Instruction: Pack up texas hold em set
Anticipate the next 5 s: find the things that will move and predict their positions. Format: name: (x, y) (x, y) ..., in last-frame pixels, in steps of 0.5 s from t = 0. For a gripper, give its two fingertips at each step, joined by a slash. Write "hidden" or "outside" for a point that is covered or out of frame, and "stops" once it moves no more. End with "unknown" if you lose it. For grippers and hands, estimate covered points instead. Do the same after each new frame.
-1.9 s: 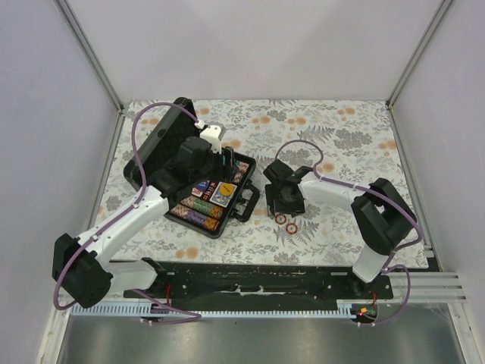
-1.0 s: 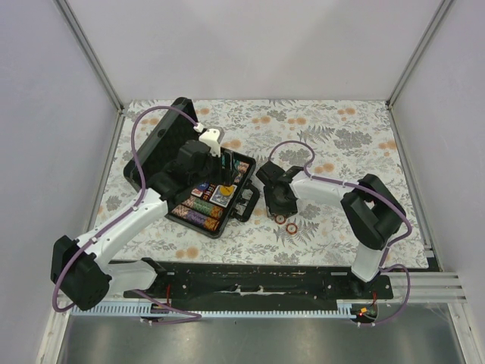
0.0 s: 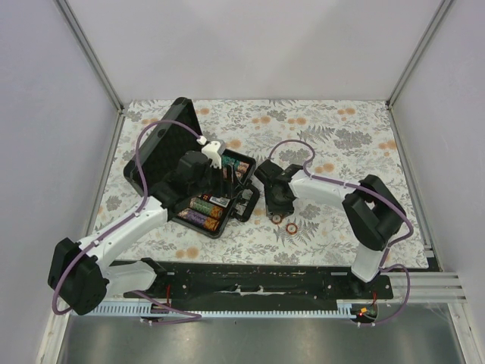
red and white poker chip: (277, 218) (272, 206) (263, 201) (259, 199) (256, 200) (239, 199) hidden hidden hidden hidden hidden
robot's left gripper: (227, 183)/(243, 187) (237, 196)/(251, 199) (248, 198)/(261, 200) (251, 197)/(257, 198) (255, 196)/(255, 196) (240, 195)/(240, 195) (221, 199)/(221, 199) (219, 206)/(219, 206) (216, 206)/(218, 207) (214, 205)/(217, 206) (221, 192)/(227, 194)
robot's right gripper: (272, 217)/(282, 216) (270, 200)/(279, 204) (259, 195)/(266, 202) (256, 193)/(262, 201) (255, 193)/(260, 200) (260, 193)/(273, 205) (269, 198)/(285, 208) (270, 198)/(286, 209) (271, 198)/(286, 209) (275, 203)/(292, 212) (282, 222)/(301, 227)

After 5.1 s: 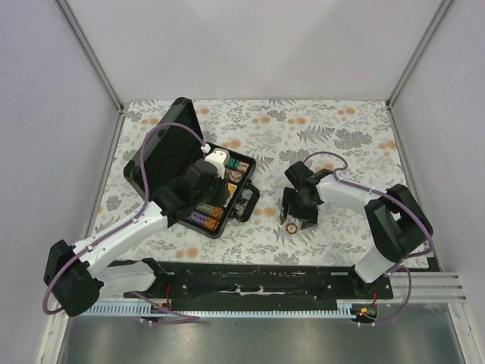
red and white poker chip: (292, 228) (292, 228) (292, 228) (282, 221) (270, 211) (258, 201) (255, 199) (230, 199) hidden hidden hidden
robot's left gripper: (222, 192)/(228, 193) (226, 193)/(232, 195) (226, 193)/(237, 197) (233, 197)/(249, 203) (248, 196)/(258, 199) (250, 195)/(255, 196) (253, 197)/(253, 197) (230, 198)/(230, 198) (221, 208)/(221, 208) (218, 209)/(219, 209) (217, 206)/(220, 207)
robot's right gripper: (282, 223)/(301, 227) (284, 226)/(300, 228) (287, 228)/(297, 229) (272, 212)/(281, 216) (255, 192)/(263, 199) (253, 193)/(259, 200) (251, 192)/(260, 202) (254, 192)/(271, 206) (256, 195)/(273, 208) stops

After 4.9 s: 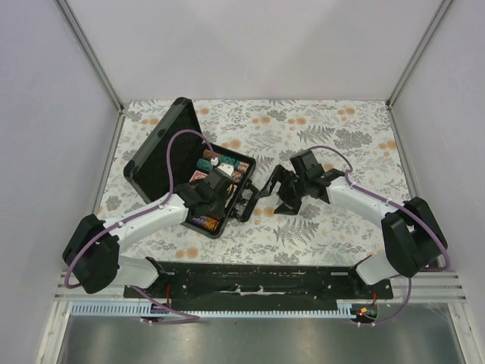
black poker case: (191, 171) (191, 171) (191, 171) (191, 171) (191, 171) (191, 171) (191, 171) (192, 172) (197, 174) (205, 181) (206, 185)
robot's left gripper: (217, 208)/(220, 209) (213, 195)/(219, 197) (200, 180)/(216, 183) (184, 178)/(207, 182) (181, 163)/(208, 169) (164, 129)/(194, 130) (140, 136)/(167, 133) (152, 141)/(167, 140) (171, 146)/(183, 145) (211, 169)/(220, 168) (207, 186)/(217, 185)
robot's right gripper: (257, 197)/(274, 211) (262, 201)/(280, 212) (268, 200)/(288, 209) (268, 193)/(289, 201) (265, 190)/(286, 198) (263, 189)/(283, 196) (265, 194)/(285, 200) (265, 193)/(284, 199) (265, 194)/(284, 201) (266, 196)/(286, 203) (268, 200)/(287, 208)

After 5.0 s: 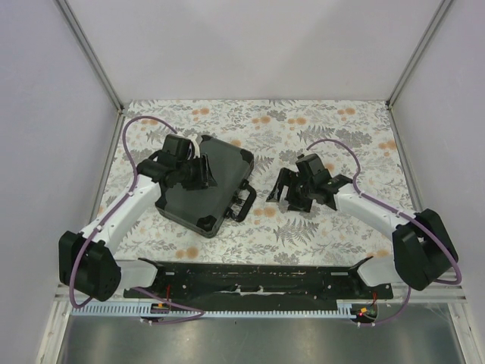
black poker case: (206, 186) (206, 186) (206, 186) (206, 186) (206, 186) (205, 185) (202, 182) (196, 175) (190, 169) stops
robot's left gripper: (206, 186)/(216, 185) (201, 174)/(216, 173) (224, 182)/(239, 187) (214, 182)/(233, 193) (213, 184)/(230, 195) (214, 182)/(228, 192) (199, 164)/(215, 171) (167, 139)/(183, 140) (140, 128)/(157, 126) (134, 130)/(153, 128) (132, 131)/(157, 127)
robot's right gripper: (268, 200)/(287, 207) (283, 182)/(305, 188) (266, 194)/(283, 200) (255, 199)/(268, 205) (246, 204)/(254, 207) (248, 205)/(252, 207) (248, 202)/(251, 204) (248, 202)/(252, 204) (247, 192)/(253, 195) (265, 167)/(281, 172) (291, 181)/(309, 184)

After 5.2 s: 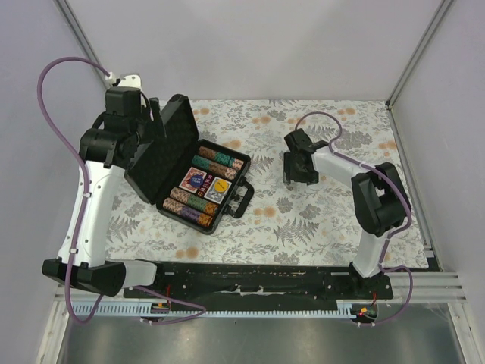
black poker case: (188, 168) (188, 168) (188, 168) (188, 168) (188, 168) (188, 168) (189, 168) (192, 169) (194, 171) (197, 178) (199, 181)
robot's left gripper: (134, 132)/(159, 128) (142, 138)/(166, 135) (142, 139)/(166, 136) (136, 142)/(162, 138) (135, 142)/(161, 139) (135, 142)/(160, 139) (136, 138)/(163, 135) (146, 139)/(168, 138) (164, 144)/(183, 144) (201, 160)/(214, 160) (193, 177)/(208, 173)
robot's right gripper: (290, 183)/(307, 183) (287, 184)/(297, 182) (287, 184)/(288, 184) (230, 175)/(231, 174) (207, 183)/(211, 182) (204, 177)/(213, 173) (220, 166)/(237, 160) (247, 184)/(264, 180) (256, 189)/(273, 188) (267, 188)/(285, 189) (266, 191)/(285, 192)

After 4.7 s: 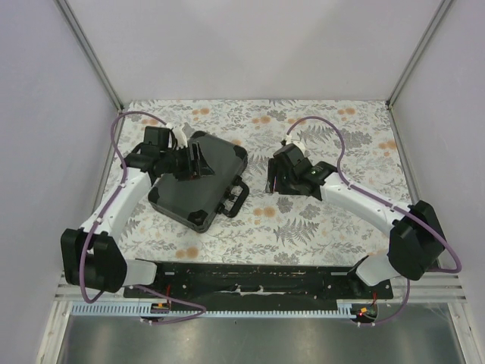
robot's left gripper: (201, 176)/(214, 174) (178, 158)/(198, 156) (159, 171)/(181, 169) (163, 175)/(184, 172) (163, 175)/(184, 172) (163, 175)/(183, 172) (161, 174)/(182, 171) (164, 173)/(184, 170) (169, 164)/(187, 160) (196, 185)/(200, 184) (202, 185)/(202, 185)
robot's right gripper: (267, 188)/(285, 189) (255, 196)/(274, 199) (235, 194)/(253, 198) (229, 194)/(245, 200) (223, 190)/(236, 196) (221, 189)/(228, 194) (222, 191)/(228, 195) (222, 191)/(231, 196) (223, 189)/(228, 191) (224, 188)/(227, 189) (223, 189)/(223, 189)

